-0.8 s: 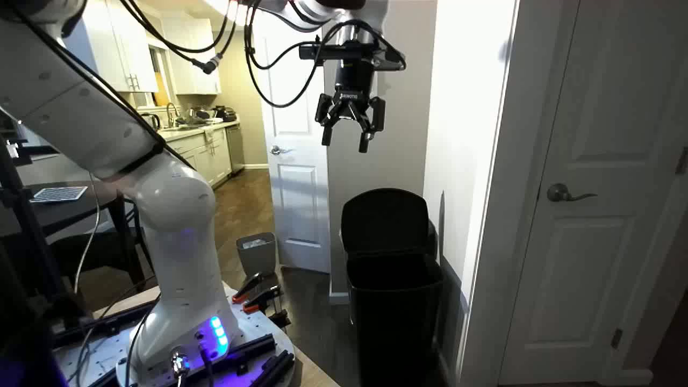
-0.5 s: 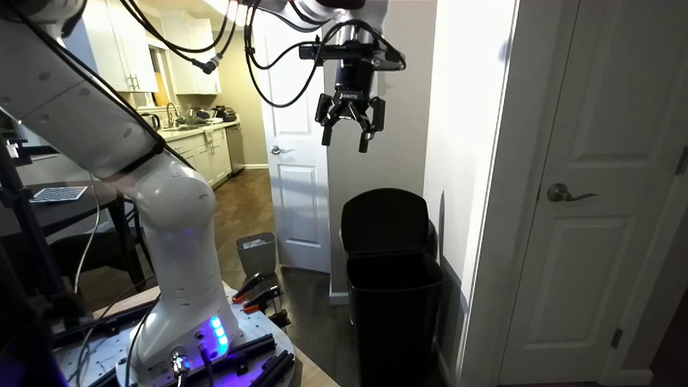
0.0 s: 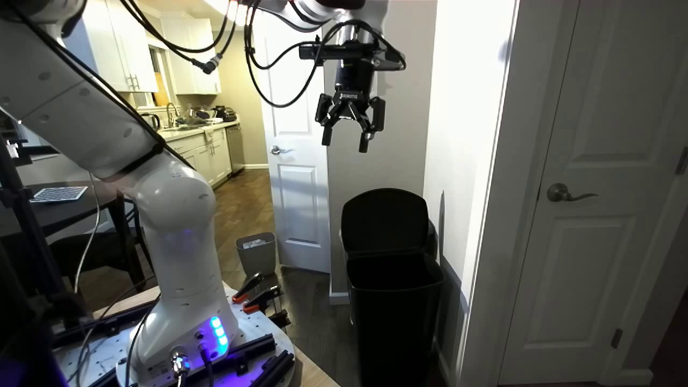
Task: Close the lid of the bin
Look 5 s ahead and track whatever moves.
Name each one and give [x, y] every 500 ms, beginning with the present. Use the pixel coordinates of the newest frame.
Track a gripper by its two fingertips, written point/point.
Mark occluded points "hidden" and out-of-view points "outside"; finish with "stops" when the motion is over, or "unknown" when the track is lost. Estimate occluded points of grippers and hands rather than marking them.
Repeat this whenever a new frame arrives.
robot gripper: [326, 145]/[363, 152] [315, 147]/[350, 151] [305, 149]/[337, 151] [305, 152]/[331, 154] [313, 156]/[334, 159] [320, 158]/[339, 161] [324, 158]/[342, 161] [328, 158]/[345, 162] [334, 164]/[349, 168] [340, 171]/[354, 176] [349, 178]/[362, 182]

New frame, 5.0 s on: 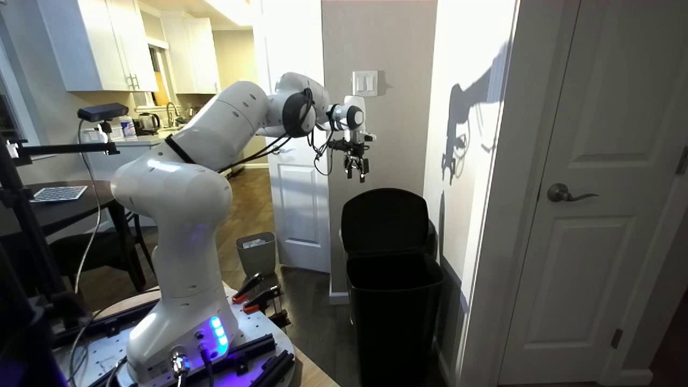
black bin lid: [385, 221] [385, 221] [385, 221] [385, 221] [385, 221] [385, 221] [385, 221] [386, 223] [387, 224] [390, 240] [392, 256]
robot gripper: [349, 178]/[362, 182] [352, 186]/[363, 190] [355, 190]/[364, 195] [356, 193]/[365, 197] [355, 188]/[364, 193] [359, 189]/[367, 194] [364, 191]/[371, 196] [367, 193]/[372, 197] [368, 196]/[373, 200] [362, 196]/[367, 202] [357, 197]/[362, 204]

